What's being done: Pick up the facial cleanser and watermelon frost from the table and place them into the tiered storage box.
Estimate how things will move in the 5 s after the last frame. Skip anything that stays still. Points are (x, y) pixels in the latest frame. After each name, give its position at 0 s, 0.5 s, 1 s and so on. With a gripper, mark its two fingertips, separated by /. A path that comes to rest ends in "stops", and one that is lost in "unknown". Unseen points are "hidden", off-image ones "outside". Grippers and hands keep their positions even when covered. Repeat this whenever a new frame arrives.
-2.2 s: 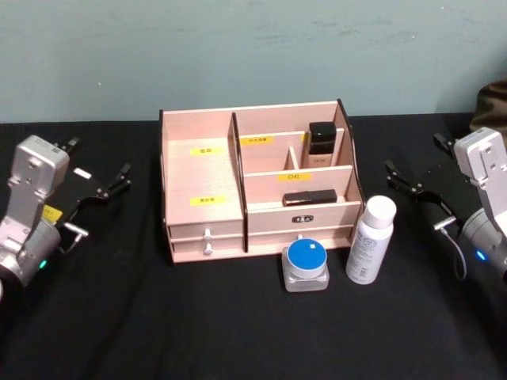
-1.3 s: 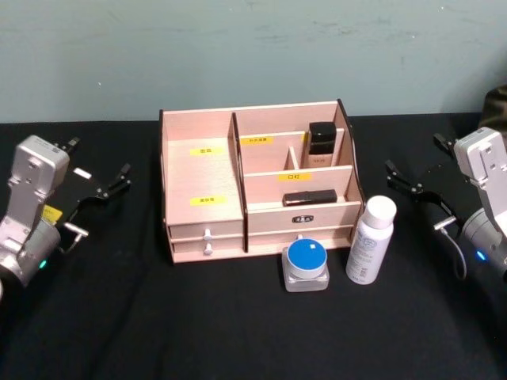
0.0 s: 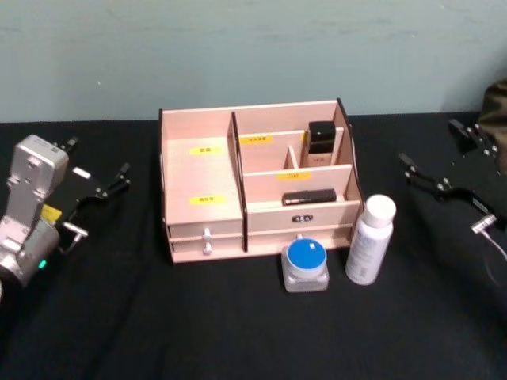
white bottle: (370, 241) (370, 241) (370, 241) (370, 241) (370, 241) (370, 241) (370, 241) (370, 241) (369, 241) (368, 241) (361, 228)
robot's right gripper: (407, 161)/(454, 128) (413, 184)/(459, 146) (391, 233)/(433, 194) (379, 259)/(416, 223) (364, 254)/(401, 220) (353, 251)/(390, 218) (348, 249)/(384, 216) (347, 247)/(383, 214) (351, 242)/(379, 217) (354, 239)/(376, 220) (355, 232)/(377, 212)

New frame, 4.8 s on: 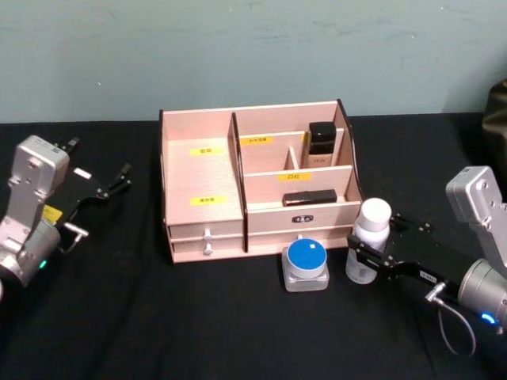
white bottle: (368, 241) (351, 207) (334, 173) (314, 149) (295, 131) (286, 126) (279, 124) (276, 128) (276, 136) (276, 143) (274, 144)
robot's right gripper: (354, 239)/(376, 219) (350, 213)/(372, 190) (322, 172)/(345, 145) (290, 146)/(313, 123) (280, 129)/(304, 108) (271, 123)/(294, 102) (264, 122)/(286, 102) (262, 123)/(285, 104) (262, 133)/(284, 114) (262, 144)/(283, 126) (260, 145)/(285, 124)

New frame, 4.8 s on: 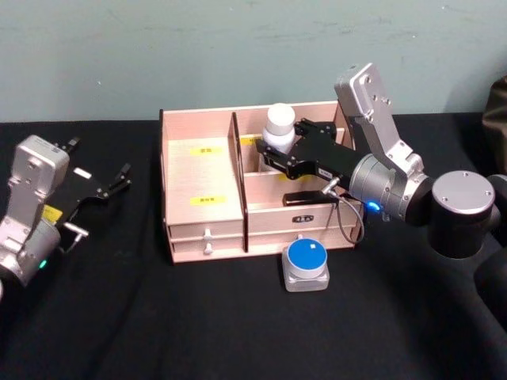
robot's right gripper: (262, 144)/(283, 126) (257, 149)/(290, 120) (265, 147)/(303, 113) (294, 199)/(331, 158) (318, 265)/(357, 223) (327, 291)/(367, 252) (312, 282)/(353, 246) (294, 273)/(335, 239) (292, 274)/(333, 240) (289, 274)/(329, 241) (283, 275)/(323, 242)

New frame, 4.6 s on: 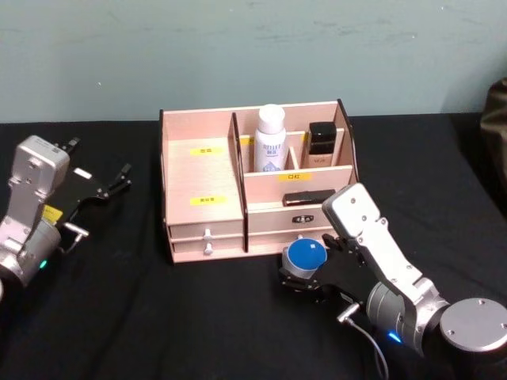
clear jar with blue lid: (305, 265) (303, 266) (302, 267) (301, 268) (297, 264) (279, 250) (241, 226) (218, 200) (216, 172) (210, 171) (207, 172)
robot's right gripper: (287, 273)/(327, 241) (283, 275)/(323, 242) (284, 273)/(321, 243) (287, 270)/(317, 245) (286, 269)/(315, 244) (266, 260)/(295, 230) (219, 236)/(249, 202) (200, 204)/(230, 173) (201, 175)/(231, 147) (192, 173)/(221, 145) (194, 173)/(223, 147)

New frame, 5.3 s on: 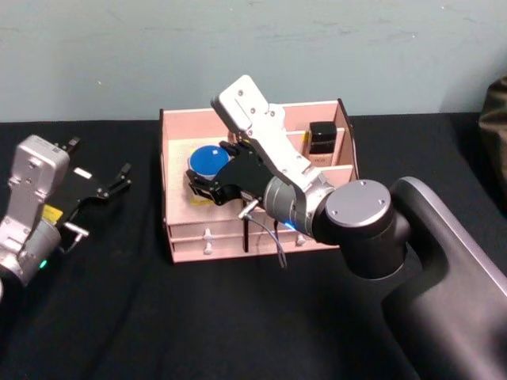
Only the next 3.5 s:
robot's right gripper: (195, 174)/(224, 149) (190, 179)/(229, 144) (198, 153)/(241, 114) (290, 104)/(342, 66) (370, 110)/(425, 81) (375, 143)/(426, 117) stops

